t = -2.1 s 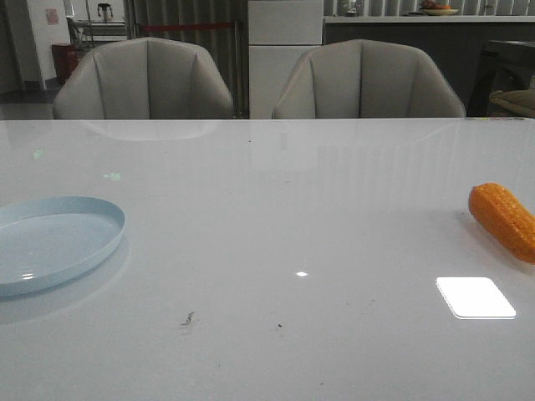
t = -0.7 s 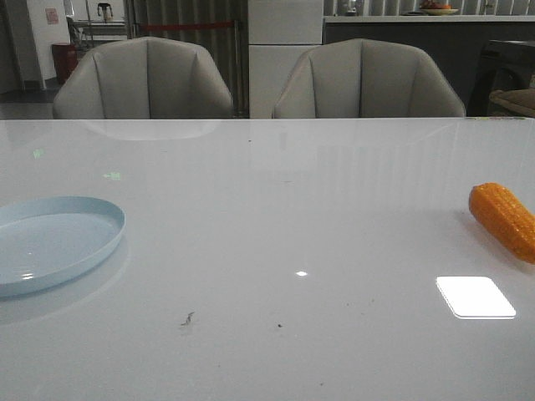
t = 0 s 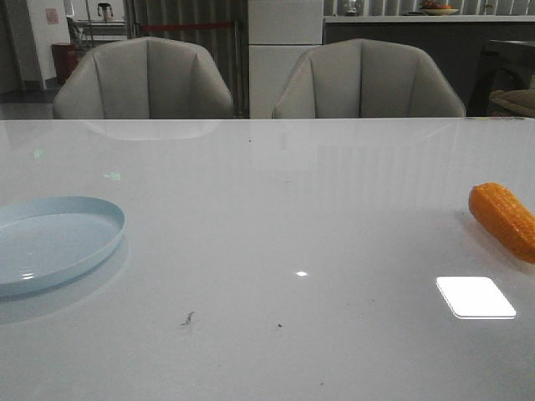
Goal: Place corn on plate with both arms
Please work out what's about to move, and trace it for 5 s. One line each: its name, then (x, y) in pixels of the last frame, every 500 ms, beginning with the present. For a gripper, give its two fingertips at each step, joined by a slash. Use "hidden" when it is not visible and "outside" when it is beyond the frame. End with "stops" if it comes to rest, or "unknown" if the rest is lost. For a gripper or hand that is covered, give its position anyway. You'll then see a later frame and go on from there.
light blue plate: (33, 246) (33, 246) (33, 246) (33, 246) (33, 246) (33, 246) (33, 246) (37, 239) (106, 214) (214, 214) (244, 244)
robot's left gripper: outside outside outside outside outside outside outside outside outside/(4, 206) (136, 189)/(146, 187) (167, 243)/(181, 241)

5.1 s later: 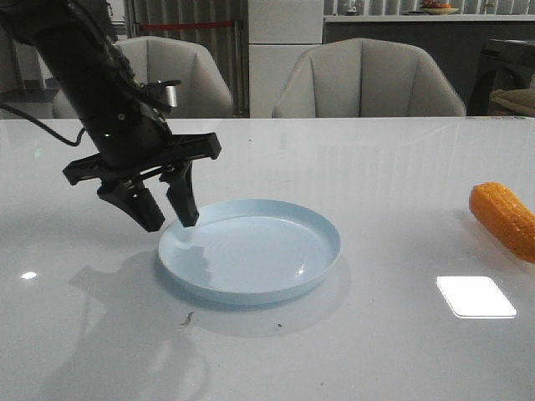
orange corn cob: (507, 223) (507, 223) (507, 223) (508, 223) (509, 222) (506, 217) (500, 198) (391, 143) (297, 169) (272, 209) (270, 214)
robot's left gripper: (164, 235)/(191, 231) (160, 157)/(202, 157) outside outside outside outside outside outside outside outside outside
robot's right gripper: outside outside outside (498, 157)/outside (502, 226)/outside (496, 230)/outside (490, 214)/outside (385, 115)/(425, 115) (267, 190)/(307, 184) (253, 226)/(294, 220) (249, 225)/(293, 219)

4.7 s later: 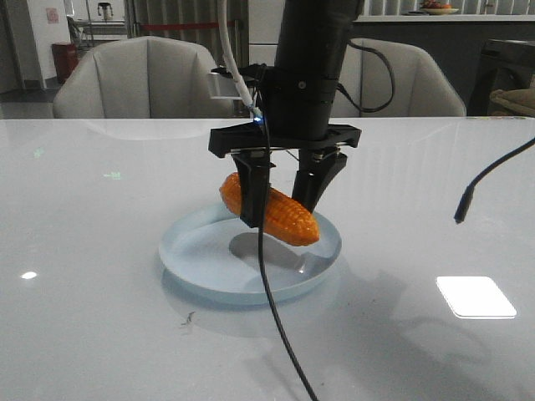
orange corn cob: (269, 210) (271, 218) (274, 226) stops
robot's right gripper: (251, 225)/(292, 220) (246, 224)/(290, 220) (290, 37)/(335, 44) outside outside outside stops

